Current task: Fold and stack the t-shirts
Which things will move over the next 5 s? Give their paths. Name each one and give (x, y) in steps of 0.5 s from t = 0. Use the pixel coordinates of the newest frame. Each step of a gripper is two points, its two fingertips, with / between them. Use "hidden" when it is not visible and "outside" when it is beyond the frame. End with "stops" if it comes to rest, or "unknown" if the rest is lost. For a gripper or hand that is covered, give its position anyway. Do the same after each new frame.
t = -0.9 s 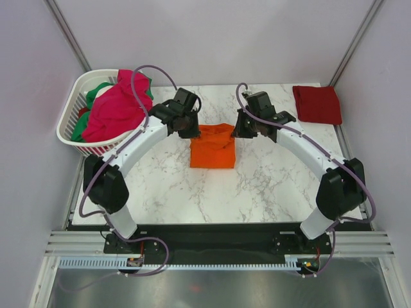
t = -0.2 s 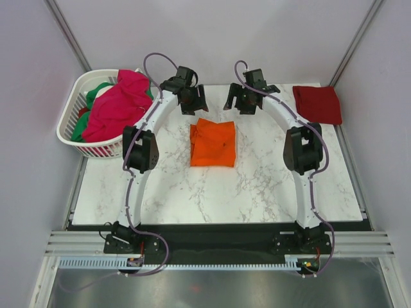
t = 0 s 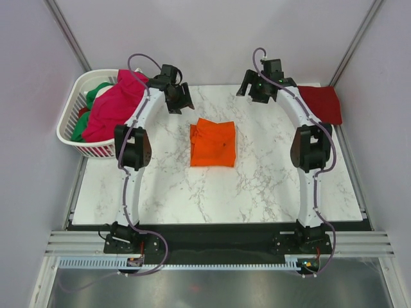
folded orange t-shirt: (213, 144) (213, 144) (213, 141) (214, 138) (215, 137) (215, 138) (216, 142) (214, 143) (213, 143) (211, 143) (229, 132)
robot's left gripper: (183, 113)/(195, 109) (205, 119)/(213, 117) (202, 128)/(209, 127) (196, 122)/(206, 120) (203, 124)/(211, 123) (208, 154)/(215, 153) (200, 161)/(206, 160) (196, 148)/(205, 146) (169, 150)/(184, 149) (151, 170)/(167, 169) (143, 169)/(160, 167)
robot's right gripper: (237, 95)/(252, 100) (229, 123)/(229, 123) (227, 128)/(227, 128) (221, 114)/(228, 119) (232, 121)/(232, 121) (233, 153)/(233, 153) (235, 151)/(242, 156) (237, 139)/(248, 145) (235, 135)/(244, 140) (228, 135)/(229, 135) (238, 122)/(238, 122)

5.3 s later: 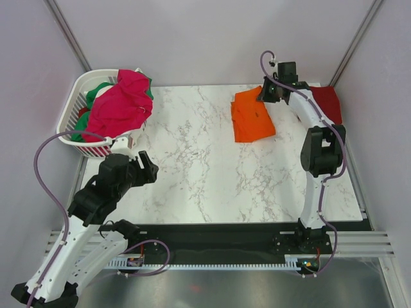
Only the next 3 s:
folded orange t-shirt: (252, 117) (286, 103) (308, 101) (311, 105) stops
robot's right gripper: (259, 99)/(259, 99) (293, 86)/(293, 86) (324, 85)/(324, 85) (331, 102)/(332, 103) (327, 101)/(342, 109) (380, 54)/(401, 69) (241, 94)/(264, 94)

